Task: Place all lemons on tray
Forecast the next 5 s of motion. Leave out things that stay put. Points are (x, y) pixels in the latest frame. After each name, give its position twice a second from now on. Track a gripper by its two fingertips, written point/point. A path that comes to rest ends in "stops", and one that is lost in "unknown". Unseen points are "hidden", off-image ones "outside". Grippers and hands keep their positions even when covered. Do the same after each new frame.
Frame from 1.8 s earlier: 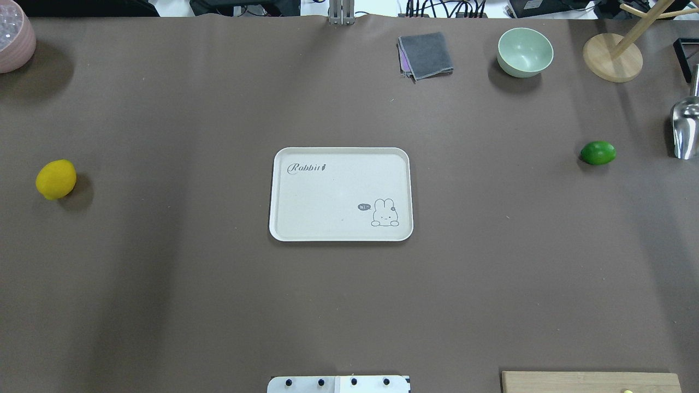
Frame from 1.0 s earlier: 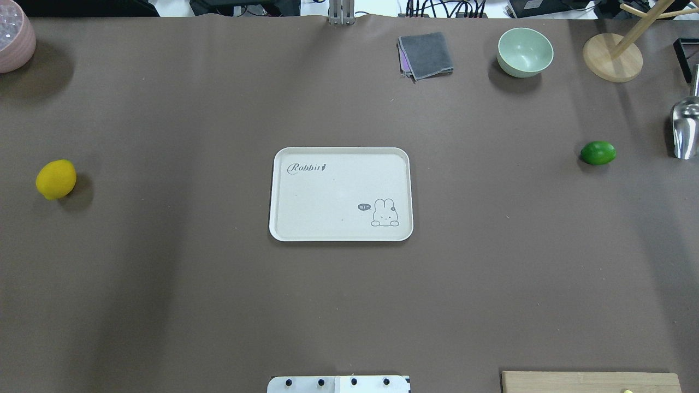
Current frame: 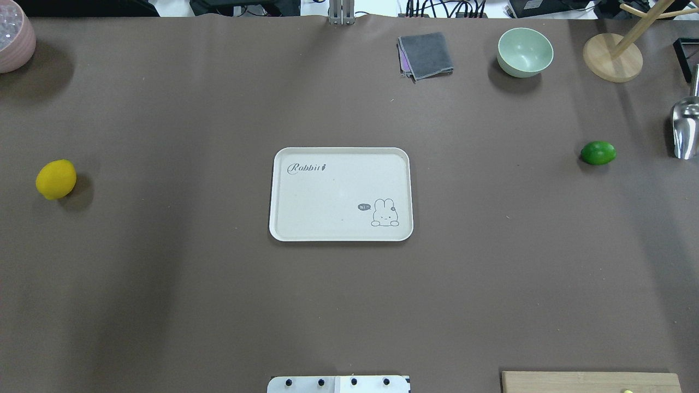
robot's left gripper: outside outside outside outside outside outside outside/(10, 132) (8, 124)/(45, 130) (46, 139)/(80, 147) (46, 146)/(79, 158) (36, 155)/(69, 167)
robot's right gripper: outside outside outside outside outside outside (671, 128)/outside (632, 128)/(675, 143) (620, 129)/(661, 148) (619, 125)/(658, 148) (618, 121)/(655, 147)

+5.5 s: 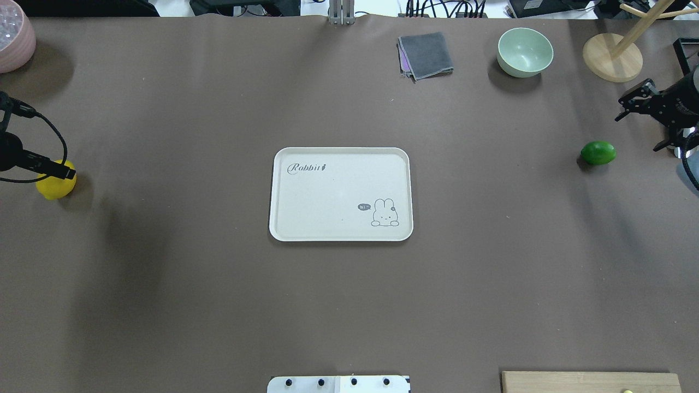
yellow lemon: (56, 179) (65, 179) (71, 154) (89, 125) (93, 118) (98, 112) (127, 110) (166, 117) (194, 120) (237, 134) (272, 155)
green lime: (597, 153) (597, 153) (597, 153) (597, 153) (597, 153) (597, 153) (597, 153) (600, 155) (594, 148) (551, 129) (492, 127)
robot's left gripper: (44, 169)/(76, 182) (57, 178)/(79, 188) (65, 144)/(88, 151) (82, 123)/(107, 129) (84, 116)/(110, 123) (88, 111)/(114, 118) (118, 107)/(144, 113) (159, 118)/(186, 123) (182, 118)/(210, 122) (231, 135)/(260, 136) (259, 153)/(289, 150)
robot's right gripper: (619, 120)/(655, 147) (619, 120)/(653, 147) (610, 120)/(643, 147) (596, 128)/(629, 152) (592, 138)/(625, 161) (587, 145)/(621, 167) (585, 146)/(619, 167) (585, 148)/(617, 168) (580, 144)/(604, 159) (546, 118)/(570, 134) (473, 120)/(499, 131)

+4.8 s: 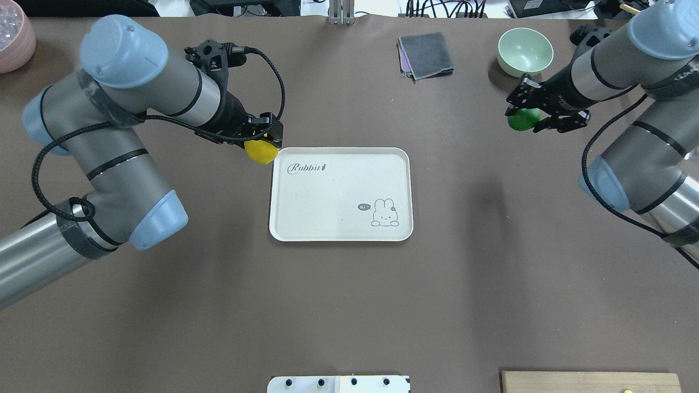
yellow lemon: (262, 143) (285, 169) (298, 184) (302, 189) stops
green lime: (524, 118) (453, 139) (404, 153) (379, 162) (362, 169) (344, 164) (330, 157) stops
robot's left gripper: (249, 143)/(278, 142) (270, 169)/(300, 165) (286, 191)/(316, 186) (289, 192)/(318, 187) (289, 192)/(317, 187) (282, 190)/(318, 185) (248, 151)/(289, 152) (170, 110)/(213, 115) (86, 109)/(131, 111) outside outside
robot's right gripper: (509, 114)/(534, 128) (435, 137)/(462, 142) (390, 158)/(414, 158) (366, 166)/(391, 165) (355, 168)/(385, 167) (350, 147)/(387, 148) (397, 99)/(434, 103) (488, 76)/(524, 76) (555, 72)/(593, 75) (666, 89)/outside outside

